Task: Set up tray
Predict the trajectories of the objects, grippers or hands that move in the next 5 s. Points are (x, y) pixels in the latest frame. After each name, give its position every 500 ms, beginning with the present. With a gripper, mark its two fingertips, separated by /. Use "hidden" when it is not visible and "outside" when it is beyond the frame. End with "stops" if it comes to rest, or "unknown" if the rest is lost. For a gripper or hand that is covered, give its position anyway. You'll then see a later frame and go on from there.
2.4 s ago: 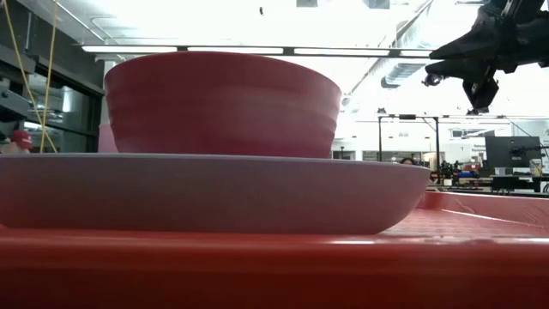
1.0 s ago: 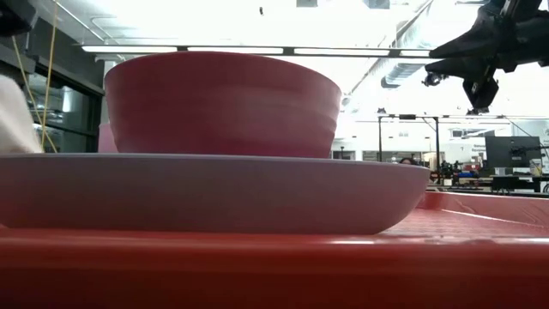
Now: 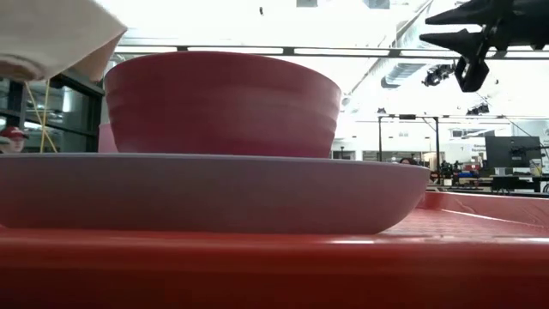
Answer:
folded beige cloth napkin: (50, 31) (86, 5) (151, 2) (183, 2) (214, 2) (237, 2) (245, 2) (255, 3) (270, 3) (288, 3) (293, 3)
robot's right gripper: (423, 24)/(420, 34) outside/(395, 10) outside outside outside outside outside outside outside outside outside

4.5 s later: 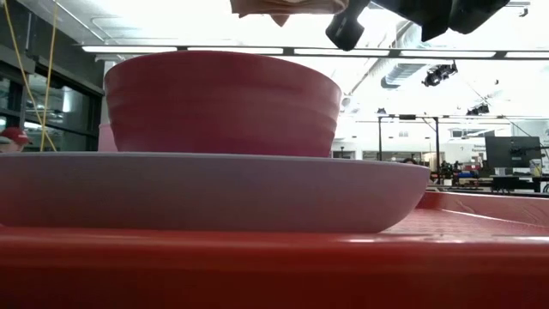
folded beige cloth napkin: (288, 3) (293, 3) (299, 3) (307, 3) (312, 4) (338, 9) (367, 10) (394, 14) (411, 24) (419, 34) (423, 54)
robot's left gripper: outside outside outside outside outside outside outside outside (116, 2)/outside (114, 27)/(115, 12) (141, 53)/(142, 39)
robot's right gripper: outside outside outside outside outside outside outside outside outside outside (404, 16)/(404, 16)

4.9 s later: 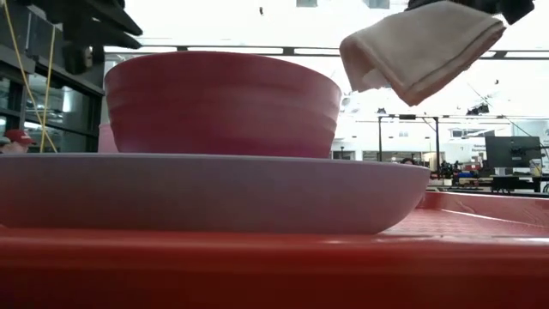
folded beige cloth napkin: (420, 52) (433, 64) (439, 75) (436, 90) (445, 91) (462, 90) (463, 122) (476, 156) (476, 173) (465, 181) (460, 184)
robot's left gripper: (138, 47)/(138, 33) (143, 45)/(142, 31) (139, 50)/(137, 37) (135, 56)/(133, 43) (133, 61)/(131, 48) stops
robot's right gripper: (404, 13)/(404, 13) (412, 26)/(412, 26) (416, 37)/(416, 37) (400, 56)/(400, 56) (417, 43)/(417, 43) (441, 26)/(441, 26) (427, 55)/(427, 55) (437, 103)/(437, 103) (440, 136)/(440, 136) (422, 154)/(422, 154) (414, 161)/(414, 161)

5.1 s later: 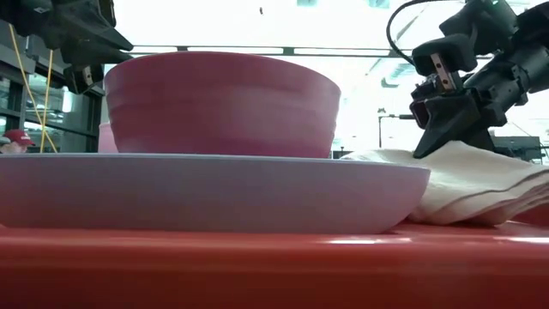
folded beige cloth napkin: (459, 185) (474, 179) (446, 167) (401, 107) (445, 82) (480, 108) (496, 160) (495, 178) (491, 188) (487, 195) (488, 198)
robot's right gripper: (415, 159)/(415, 159) (436, 149)/(436, 149) (407, 119)/(407, 119) (374, 57)/(374, 57) (417, 15)/(417, 15) (445, 18)/(445, 18) (477, 99)/(477, 99) (455, 140)/(455, 140) (463, 159)/(463, 159) (448, 175)/(448, 175) (459, 184)/(459, 184)

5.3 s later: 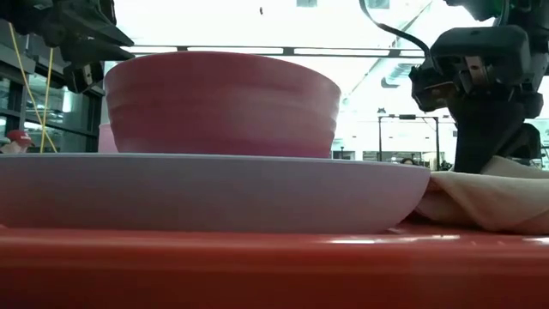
robot's right gripper: (459, 184)/(459, 184) (453, 181)/(456, 184) (454, 185)/(459, 192) (450, 172)/(456, 180) (465, 145)/(470, 155) (525, 146)/(530, 157) (534, 150)/(539, 159) (532, 160)/(537, 169) (531, 175)/(537, 185) (537, 179)/(538, 181) (543, 171)/(543, 171)

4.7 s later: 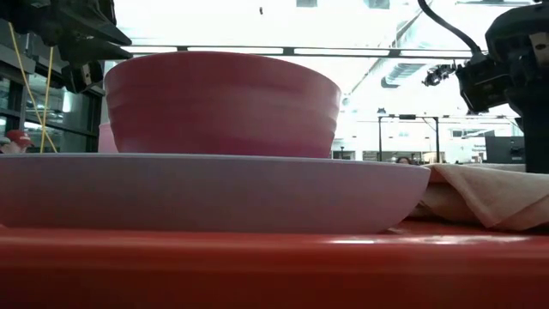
folded beige cloth napkin: (487, 196) (493, 183) (504, 165) (504, 169) (503, 173) (503, 175) (503, 175) (503, 175) (491, 170) (466, 158) (446, 148)
robot's right gripper: (539, 179)/(539, 179) (527, 140)/(527, 140) (510, 78)/(510, 78) (519, 90)/(519, 90) (543, 75)/(547, 91) (543, 90)/outside (547, 113)/outside (543, 130)/(544, 133) (512, 125)/(512, 126) (458, 106)/(459, 106) (425, 83)/(425, 83)

